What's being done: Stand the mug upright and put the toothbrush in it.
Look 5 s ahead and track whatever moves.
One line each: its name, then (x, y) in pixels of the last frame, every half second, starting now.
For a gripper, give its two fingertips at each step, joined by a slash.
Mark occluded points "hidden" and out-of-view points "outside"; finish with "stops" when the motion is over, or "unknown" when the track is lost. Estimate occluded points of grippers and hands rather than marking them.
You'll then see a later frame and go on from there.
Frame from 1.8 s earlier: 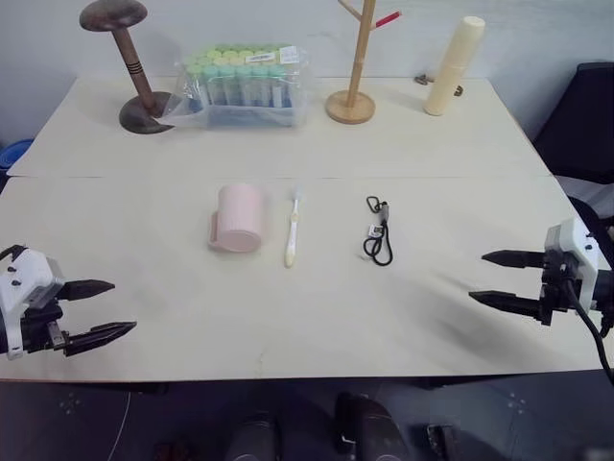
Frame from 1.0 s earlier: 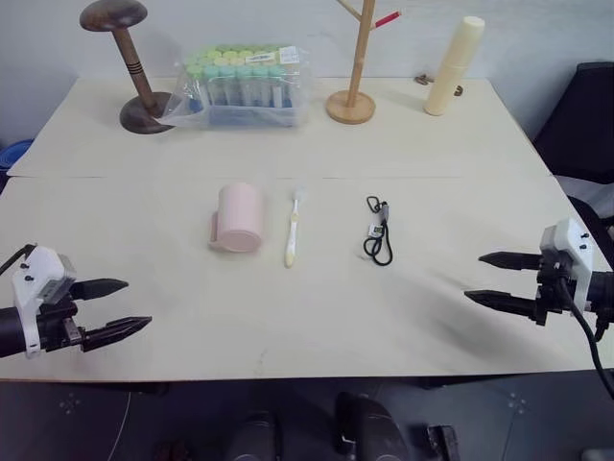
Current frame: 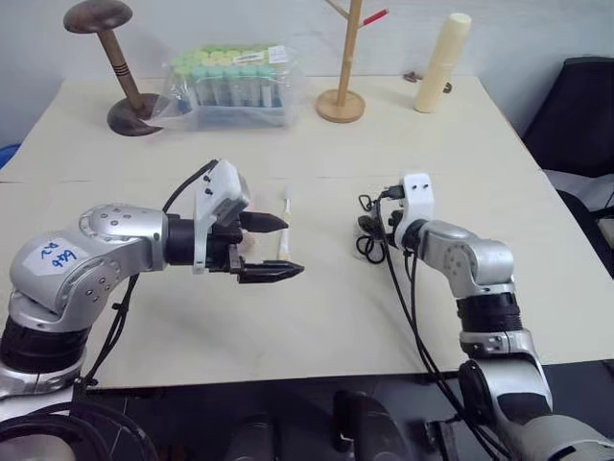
pink mug: (232, 220) (239, 218) hidden (243, 216) (247, 214) (247, 214) (246, 206) (245, 197) (247, 211) (240, 216) (220, 221)
white and yellow toothbrush: (286, 228) (293, 226) (292, 226) (293, 226) (300, 226) (300, 226) (300, 226) (299, 226) (299, 226) (293, 226) (275, 230)
black cord with carabiner: (371, 230) (422, 232) (479, 244) (509, 257) (517, 265) (517, 265) (517, 265) (514, 263) (516, 264) (507, 256) (489, 246)
left gripper: (289, 226)/(305, 268) (295, 217)/(311, 262) (301, 209)/(317, 254) (244, 202)/(248, 223) (223, 220)/(219, 224) (227, 220)/(224, 225) (227, 211)/(224, 220) (213, 194)/(231, 230) (191, 203)/(221, 220) (170, 230)/(198, 263) (147, 221)/(164, 268)
right gripper: (363, 218)/(358, 225) (415, 219)/(412, 225) (469, 225)/(466, 230) (433, 212)/(427, 240) (371, 197)/(366, 243) (367, 190)/(361, 236) (368, 187)/(361, 231) (371, 198)/(362, 239) (373, 211)/(364, 250) (329, 207)/(310, 228) (273, 216)/(264, 222)

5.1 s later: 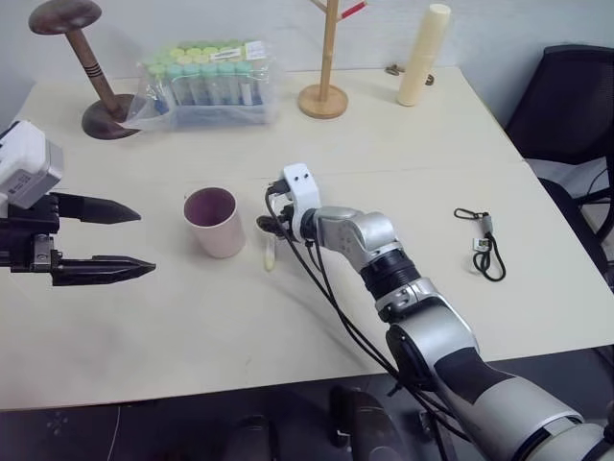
pink mug: (215, 222) (212, 223) (209, 223) (205, 225) (206, 224) (202, 225) (205, 225) (212, 223) (219, 221) stops
white and yellow toothbrush: (271, 230) (269, 230) (268, 229) (267, 229) (261, 215) (222, 146) (211, 148) (270, 210) (318, 243) (325, 247) (325, 248)
black cord with carabiner: (485, 244) (482, 243) (480, 242) (476, 240) (477, 241) (472, 239) (474, 240) (481, 243) (489, 246) stops
left gripper: (142, 218)/(156, 266) (146, 219)/(161, 265) (150, 219)/(165, 265) (153, 220)/(170, 264) (147, 214)/(167, 256) (100, 201)/(133, 236) (96, 201)/(132, 234) (129, 203)/(160, 238) (154, 204)/(181, 240) (163, 206)/(189, 243) (171, 208)/(195, 244)
right gripper: (262, 218)/(256, 222) (261, 219)/(255, 224) (260, 220)/(254, 226) (258, 222)/(251, 229) (254, 209)/(246, 218) (219, 143)/(212, 147) (210, 142)/(204, 147) (268, 202)/(262, 209) (313, 236)/(304, 245) (317, 234)/(308, 246) (316, 237)/(309, 251)

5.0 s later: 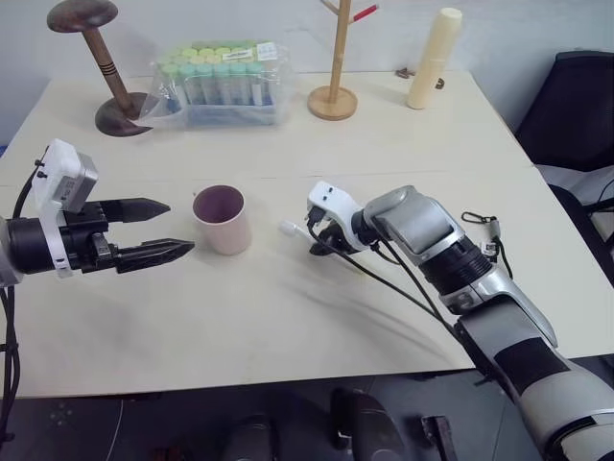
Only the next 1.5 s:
pink mug: (222, 220) (217, 221) (214, 222) (205, 224)
white and yellow toothbrush: (325, 248) (257, 174) (205, 106) (194, 187)
black cord with carabiner: (492, 248) (488, 246) (485, 244) (476, 241)
left gripper: (171, 208)/(195, 244) (143, 199)/(169, 236) (111, 191)/(140, 228) (116, 196)/(145, 232)
right gripper: (316, 237)/(309, 251) (251, 164)/(243, 172) (203, 97)/(194, 98) (201, 122)/(173, 127)

